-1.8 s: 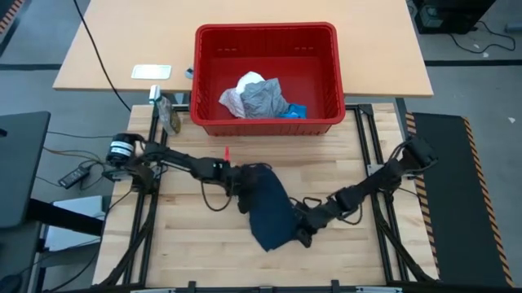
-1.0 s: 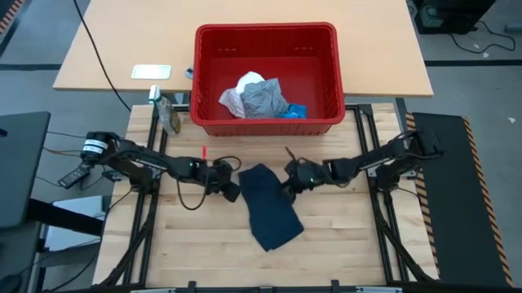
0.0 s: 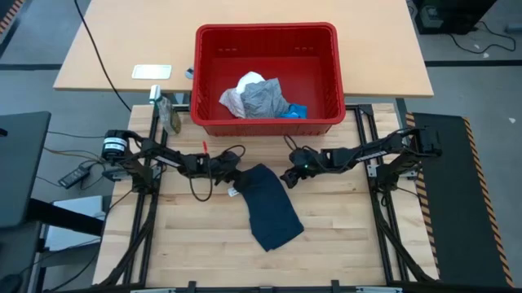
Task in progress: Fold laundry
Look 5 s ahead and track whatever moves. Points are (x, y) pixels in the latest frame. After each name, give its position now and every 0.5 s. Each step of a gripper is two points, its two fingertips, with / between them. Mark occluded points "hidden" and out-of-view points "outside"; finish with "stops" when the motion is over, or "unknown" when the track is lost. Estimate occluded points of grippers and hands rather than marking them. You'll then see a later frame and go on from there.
navy blue garment: (270, 208) (269, 211) (269, 215) (269, 218) (269, 220) (270, 220) (269, 217) (268, 220) (269, 217) stops
robot's left gripper: (242, 175)/(250, 181) (242, 177)/(249, 183) (246, 179)/(252, 185) (246, 186)/(251, 193) (247, 184)/(252, 192) (248, 180)/(253, 188) (248, 178)/(254, 186) (251, 174)/(256, 181) (256, 178)/(256, 179) (238, 173)/(241, 177) (249, 180)/(257, 186)
robot's right gripper: (280, 177)/(289, 171) (282, 187)/(289, 183) (282, 202)/(288, 200) (285, 212)/(291, 211) (288, 188)/(294, 187) (272, 186)/(281, 182) (266, 188)/(273, 186) (264, 188)/(266, 187) (261, 187)/(261, 187) (268, 183)/(268, 183) (274, 188)/(274, 188)

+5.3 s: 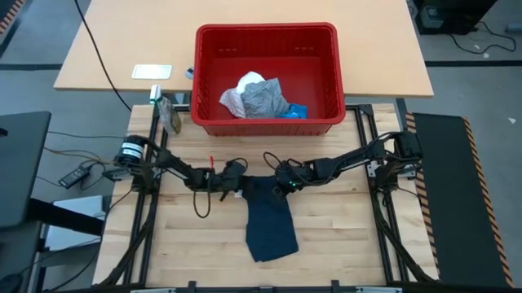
navy blue garment: (270, 218) (273, 215) (261, 188) (260, 188) (259, 189) (257, 189) (250, 190) stops
robot's left gripper: (252, 179)/(259, 184) (260, 180)/(261, 180) (252, 161)/(252, 162) (254, 192)/(254, 193) (270, 209)/(270, 211) (250, 179)/(252, 180) (241, 181)/(247, 183) (234, 167)/(243, 175) (242, 171)/(245, 180) (238, 174)/(243, 178) (250, 179)/(253, 183)
robot's right gripper: (275, 188)/(275, 188) (272, 180)/(272, 180) (262, 159)/(262, 159) (272, 186)/(273, 185) (278, 200)/(278, 199) (271, 177)/(272, 176) (268, 172)/(272, 167) (270, 168)/(275, 165) (266, 149)/(271, 146) (260, 162)/(263, 160) (258, 178)/(259, 176)

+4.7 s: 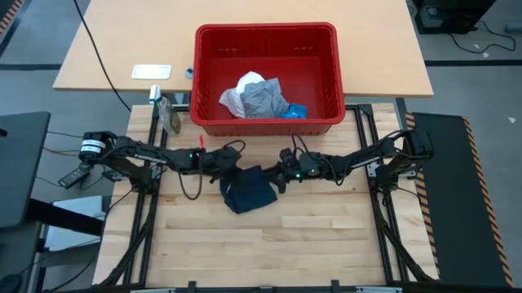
navy blue garment: (249, 190) (249, 190) (223, 199) (201, 208) (196, 213) stops
robot's left gripper: (248, 174)/(252, 178) (253, 183)/(255, 189) (235, 195)/(235, 196) (201, 212)/(201, 213) (201, 210)/(204, 213) (219, 182)/(222, 186) (236, 143)/(238, 147) (231, 121)/(237, 124) (218, 91)/(226, 95) (225, 86)/(231, 91) (224, 79)/(229, 84)
robot's right gripper: (258, 175)/(260, 172) (258, 175)/(259, 173) (260, 155)/(260, 155) (260, 156)/(260, 156) (261, 169)/(261, 166) (265, 167)/(265, 162) (268, 155)/(269, 151) (269, 140)/(270, 135) (276, 96)/(281, 93) (272, 92)/(280, 88) (273, 101)/(274, 101)

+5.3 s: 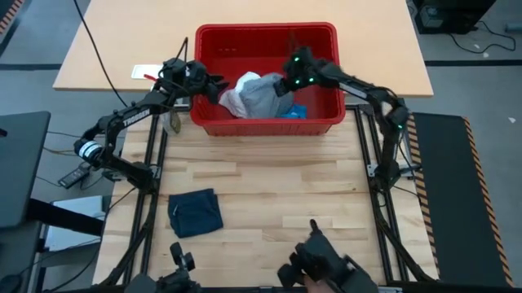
gray shirt: (266, 97) (273, 129) (279, 161) (285, 191) (289, 215) (292, 229) (286, 222) (271, 204) (256, 186) (245, 183) (235, 192)
robot's left gripper: (224, 77)/(230, 83) (241, 81)/(242, 90) (266, 116)/(266, 128) (270, 176)/(271, 188) (269, 197)/(271, 209) (272, 213)/(272, 224) (276, 215)/(277, 224) (284, 217)/(284, 217) (265, 181)/(265, 181) (231, 214)/(231, 214) (233, 215)/(233, 216)
robot's right gripper: (276, 88)/(277, 87) (292, 74)/(293, 73) (310, 137)/(310, 136) (292, 186)/(292, 185) (294, 211)/(299, 204) (290, 208)/(295, 205) (302, 219)/(306, 217) (305, 213)/(307, 212) (301, 192)/(303, 191) (287, 180)/(289, 178) (264, 180)/(268, 178)

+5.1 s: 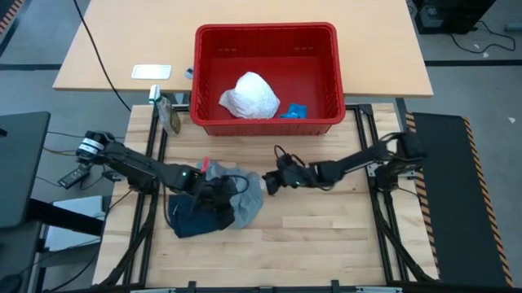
gray shirt: (233, 194) (235, 197) (244, 191) (254, 182) (270, 161) (275, 197) (276, 221) (280, 224) (281, 224) (287, 224) (298, 224)
robot's left gripper: (234, 210)/(234, 211) (239, 180)/(243, 186) (243, 184)/(247, 188) (251, 174)/(251, 174) (222, 140)/(222, 140) (225, 214)/(225, 214) (223, 230)/(224, 232) (220, 235)/(221, 238) (235, 203)/(237, 207) (242, 199)/(243, 206) (246, 193)/(248, 199)
robot's right gripper: (262, 176)/(266, 173) (256, 178)/(259, 176) (257, 179)/(257, 179) (266, 175)/(266, 175) (317, 137)/(317, 137) (320, 224)/(320, 224) (313, 259)/(316, 256) (294, 214)/(300, 209) (293, 200)/(299, 196) (320, 216)/(323, 208) (338, 208)/(338, 207)

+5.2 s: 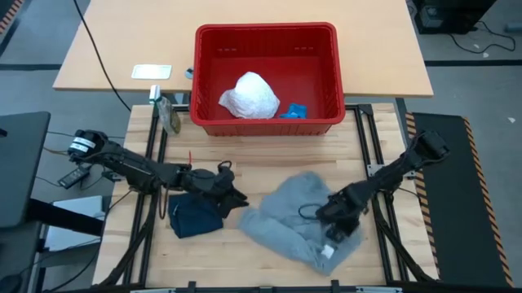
gray shirt: (303, 224) (302, 228) (300, 228) (300, 228) (294, 230) (290, 231) (290, 231) (289, 227) (288, 211) stops
robot's left gripper: (247, 200)/(248, 206) (231, 218)/(233, 226) (230, 222)/(231, 229) (231, 219)/(233, 225) (229, 224)/(231, 229) (235, 226)/(235, 233) (230, 222)/(232, 230) (228, 222)/(230, 229) (230, 215)/(233, 221) (242, 202)/(244, 209) (243, 217)/(241, 230)
robot's right gripper: (348, 238)/(349, 238) (312, 230)/(314, 226) (340, 248)/(342, 243) (317, 248)/(318, 243) (274, 251)/(273, 247) (264, 222)/(264, 219) (285, 247)/(281, 236) (270, 230)/(270, 229) (246, 192)/(247, 190) (251, 207)/(251, 204) (283, 214)/(285, 209)

